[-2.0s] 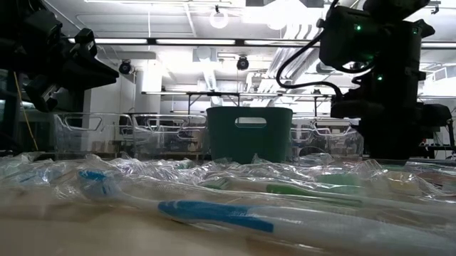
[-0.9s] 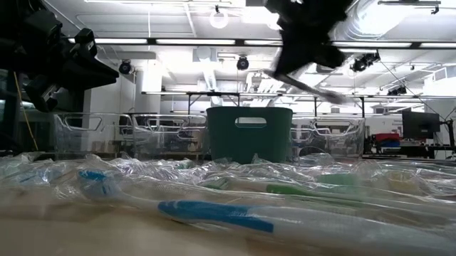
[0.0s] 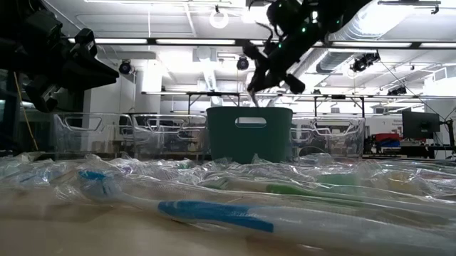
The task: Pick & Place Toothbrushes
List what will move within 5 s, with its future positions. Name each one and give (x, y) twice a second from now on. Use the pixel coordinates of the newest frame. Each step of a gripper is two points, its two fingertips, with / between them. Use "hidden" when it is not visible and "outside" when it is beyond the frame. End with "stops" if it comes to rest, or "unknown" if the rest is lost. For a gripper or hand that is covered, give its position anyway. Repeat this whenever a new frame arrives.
wrapped blue toothbrush: (381, 168) (381, 168) (381, 168) (381, 168) (381, 168) (383, 166) (378, 137) (349, 89) (322, 85) (323, 110) (324, 133)
robot's right gripper: (247, 91)/(250, 93) (245, 86)/(254, 93) (283, 91)/(294, 98) (308, 116)/(319, 119) (325, 167)/(336, 163) (332, 169)/(333, 169) (316, 127)/(316, 127) (304, 60)/(304, 60) (296, 59)/(296, 59) (304, 83)/(305, 83) (304, 119)/(304, 119)

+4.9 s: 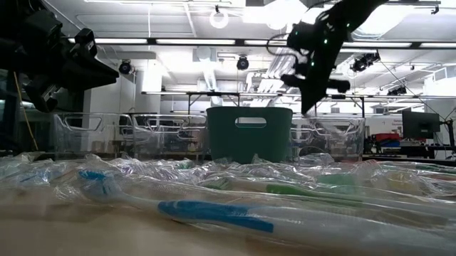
wrapped blue toothbrush: (324, 129) (323, 147) (324, 159) stops
wrapped red toothbrush: (406, 173) (406, 173) (406, 173) (406, 173) (406, 173) (406, 173) (406, 173) (400, 157) (326, 98) (272, 76) (259, 94)
robot's right gripper: (304, 114)/(304, 114) (303, 124)/(306, 125) (301, 110)/(311, 113) (299, 78)/(308, 84) (319, 108)/(330, 114) (342, 169)/(355, 168) (332, 177)/(345, 177) (337, 175)/(339, 175) (273, 78)/(274, 79) (242, 55)/(243, 56) (248, 78)/(249, 79)

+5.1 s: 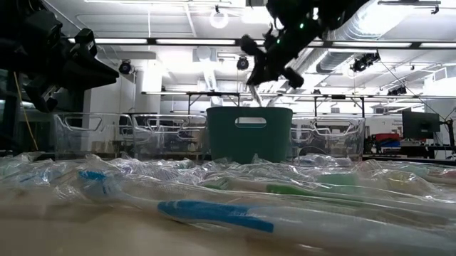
wrapped green toothbrush: (427, 168) (427, 168) (427, 168) (427, 168) (427, 168) (427, 168) (427, 167) (411, 153) (333, 92) (269, 44) (215, 32)
robot's left gripper: (117, 78)/(114, 82) (117, 78)/(114, 82) (117, 78)/(114, 82) (117, 78)/(114, 82) (117, 78)/(114, 82) (117, 78)/(114, 82) (117, 78)/(114, 82) (117, 78)/(114, 82) (119, 67)/(117, 69) (126, 52)/(125, 53) (147, 50)/(144, 44)
robot's right gripper: (248, 86)/(249, 86) (244, 105)/(250, 109) (264, 86)/(273, 93) (332, 93)/(342, 94) (393, 125)/(404, 124) (420, 159)/(433, 157) (422, 175)/(435, 174) (405, 164)/(407, 164) (313, 87)/(313, 87) (258, 32)/(258, 33) (210, 22)/(211, 23)

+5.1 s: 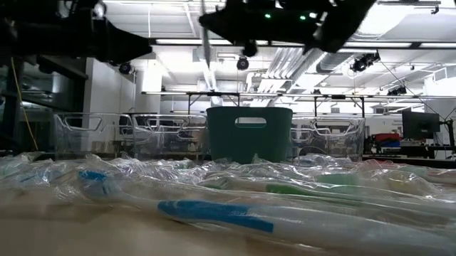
wrapped green toothbrush: (205, 32) (181, 26) (181, 26) (181, 32) (172, 37) (163, 57) (141, 86) (123, 104) (114, 132) (112, 155) (114, 156)
robot's left gripper: (154, 50)/(151, 44) (182, 44)/(180, 37) (187, 38)/(185, 33) (185, 41)/(185, 40) (179, 50)/(178, 50) (159, 76)/(159, 76) (128, 100)/(128, 101) (106, 117)/(106, 117) (103, 120)/(106, 122) (108, 120)/(109, 122) (121, 92)/(117, 92)
robot's right gripper: (199, 18)/(199, 19) (175, 7)/(176, 8) (175, 8)/(176, 9) (174, 9)/(176, 13) outside/(194, 5) outside/(208, 16) (209, 24)/(222, 36) (213, 31)/(226, 43) (217, 38)/(231, 48) (229, 53)/(243, 62) (232, 52)/(246, 62)

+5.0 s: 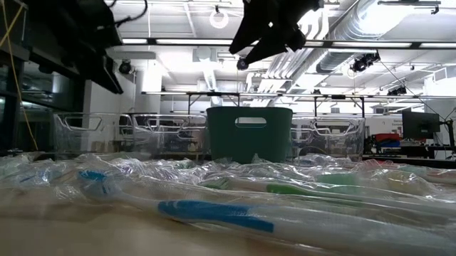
wrapped green toothbrush: (445, 183) (445, 183) (445, 183) (445, 183) (446, 182) (373, 126) (271, 58) (220, 33) (208, 26) (204, 20) (200, 22)
robot's left gripper: (121, 92)/(117, 92) (142, 65)/(134, 65) (143, 63)/(134, 64) (141, 71)/(132, 73) (141, 74)/(133, 76) (148, 67)/(141, 68) (175, 69)/(170, 68) (205, 53)/(200, 49) (209, 56)/(205, 51) (208, 57)/(206, 56) (206, 58)/(205, 58)
robot's right gripper: (232, 52)/(246, 62) (317, 94)/(333, 95) (424, 148)/(442, 148) (454, 183)/outside outside (356, 104)/(356, 104) (247, 26)/(247, 26) (217, 8)/(217, 8) (209, 11)/(209, 11) (209, 4)/(209, 4) outside

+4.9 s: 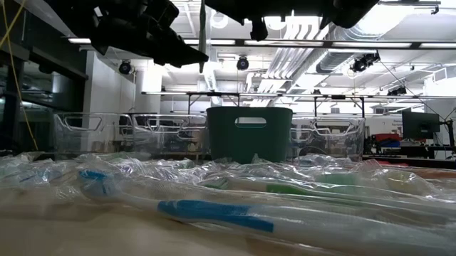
wrapped green toothbrush: (203, 22) (186, 21) (151, 49) (132, 88) (129, 96) (123, 108) (107, 119) (113, 124) (117, 129) (110, 152) (110, 152)
robot's left gripper: (206, 59)/(205, 59) (188, 56)/(187, 56) (150, 74)/(149, 75) (125, 85)/(124, 86) (106, 92)/(105, 93) (109, 97)/(108, 98) (108, 94)/(105, 94) (113, 98)/(109, 98) (123, 95)/(115, 96) (127, 88)/(117, 94) (141, 69)/(136, 77)
robot's right gripper: (207, 1)/(207, 2) outside outside outside outside outside outside outside outside/(230, 1) outside/(235, 14) (275, 74)/(286, 87)

